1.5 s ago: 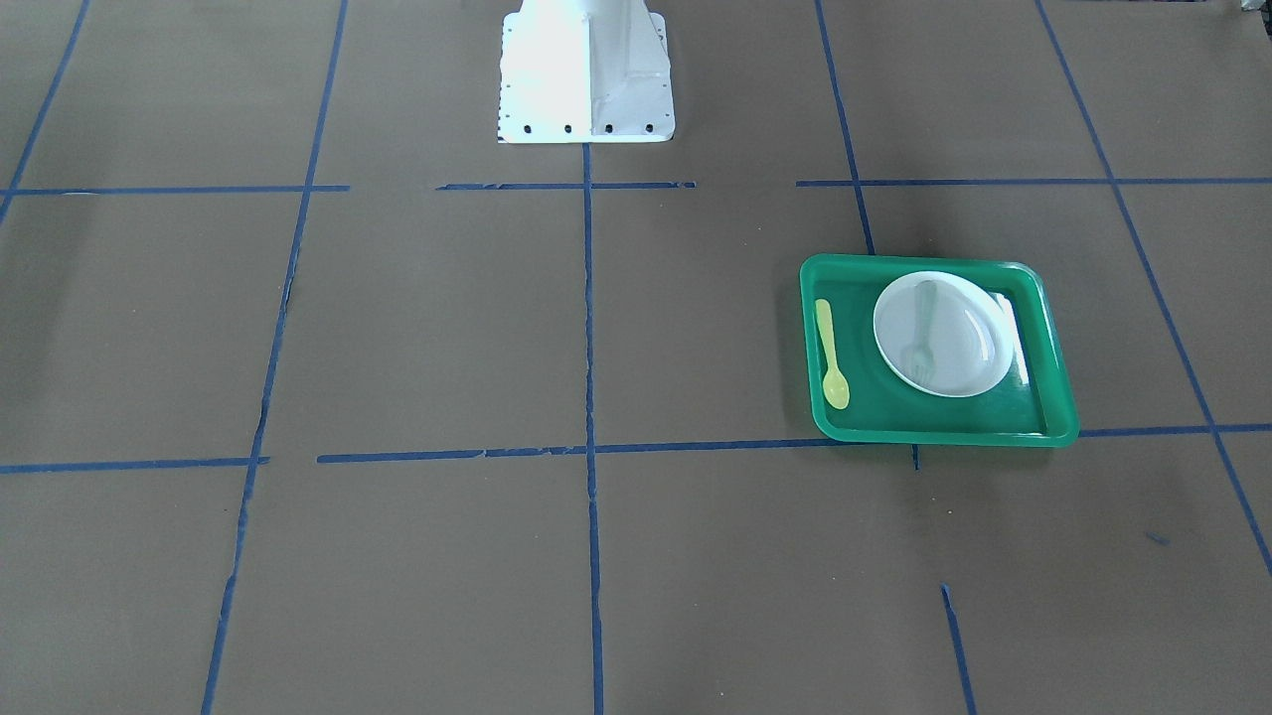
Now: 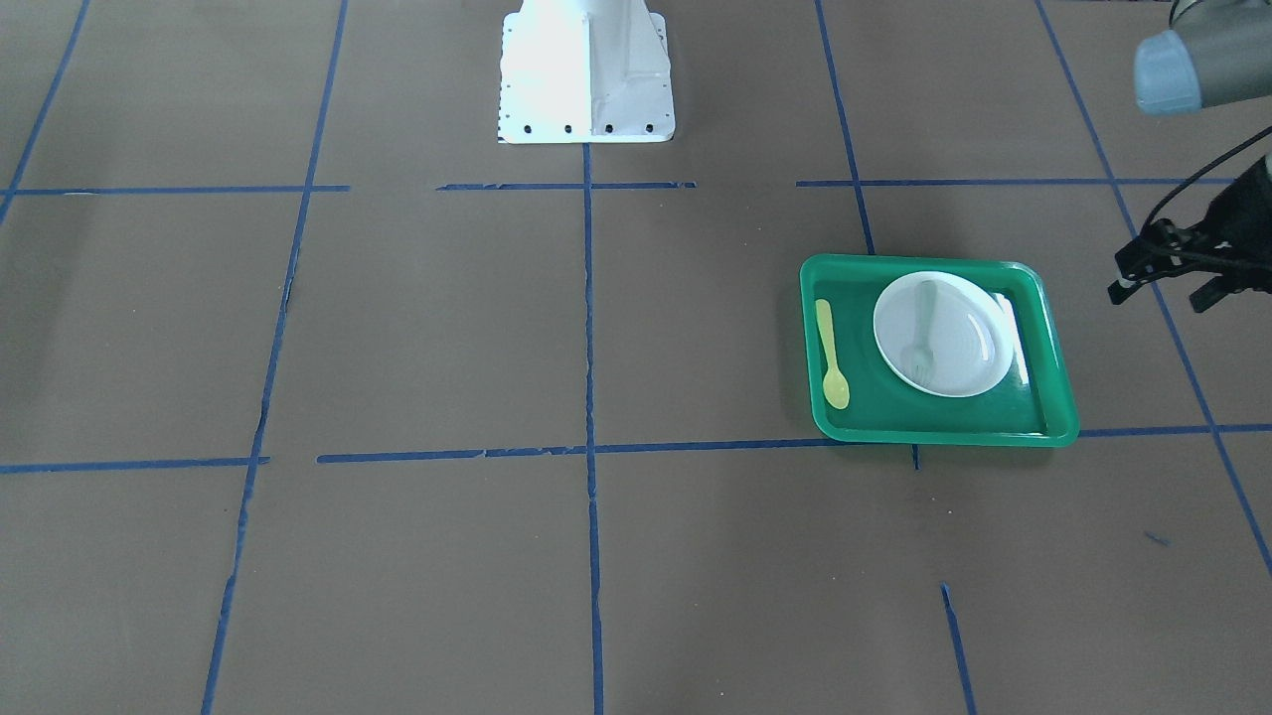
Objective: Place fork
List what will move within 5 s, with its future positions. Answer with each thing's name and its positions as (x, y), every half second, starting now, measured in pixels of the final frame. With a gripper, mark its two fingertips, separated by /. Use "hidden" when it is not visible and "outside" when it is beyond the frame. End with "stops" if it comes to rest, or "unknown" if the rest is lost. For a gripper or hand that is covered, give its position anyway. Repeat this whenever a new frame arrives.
pale green fork: (926, 332) (926, 332) (926, 332) (926, 332) (926, 332) (922, 332) (918, 333) (916, 334) (949, 335) (980, 337) (1010, 338)
robot's left gripper: (1192, 308)/(1117, 298) (1054, 323)/(985, 314) (983, 341)/(917, 332) (966, 357)/(904, 348) (955, 361)/(900, 352) (942, 360)/(894, 353) (930, 360)/(901, 355) (920, 354)/(901, 350) (939, 351)/(920, 348) (1028, 366)/(1009, 366) (1047, 362)/(1029, 362)

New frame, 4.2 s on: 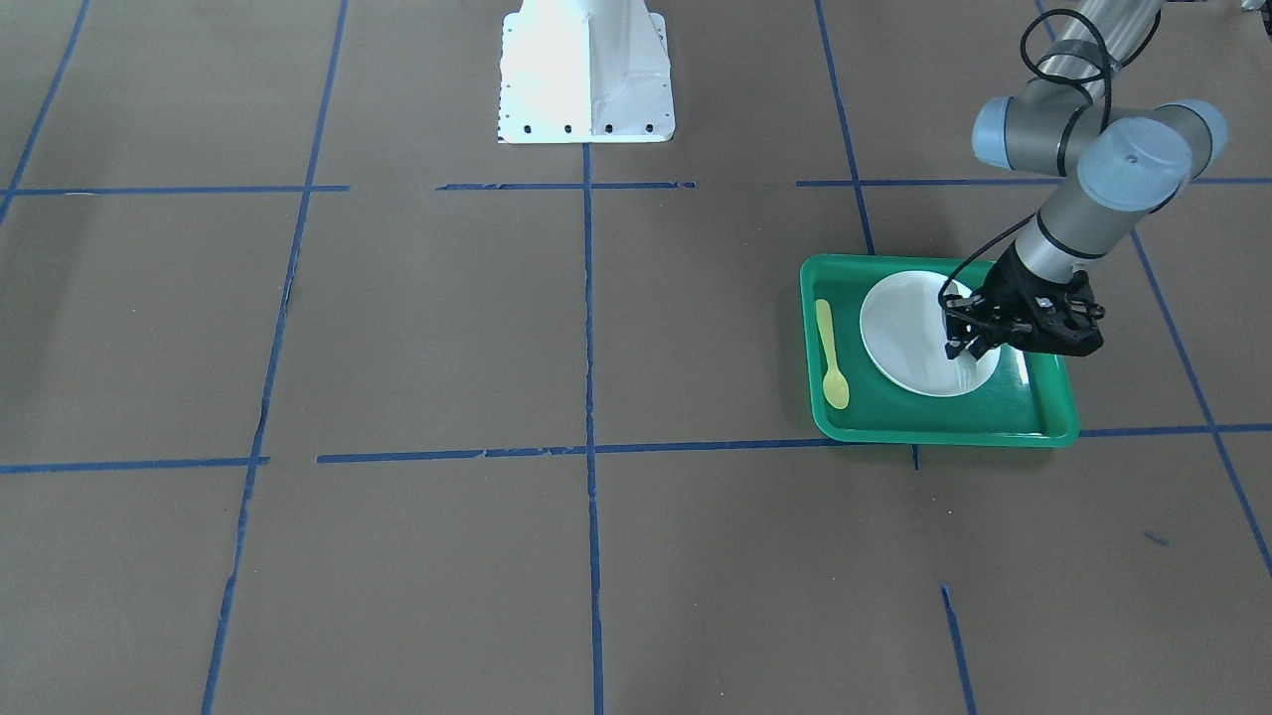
pale green fork: (960, 336) (990, 337) (1020, 339) (1032, 342) (1025, 346) stops
robot's left gripper: (969, 359)/(950, 357) (1042, 364)/(1023, 364) (1046, 362)/(1028, 362) (1040, 362)/(1022, 361) (1056, 358)/(1008, 355) (1110, 355)/(1041, 344) outside/(1213, 332) outside outside stops

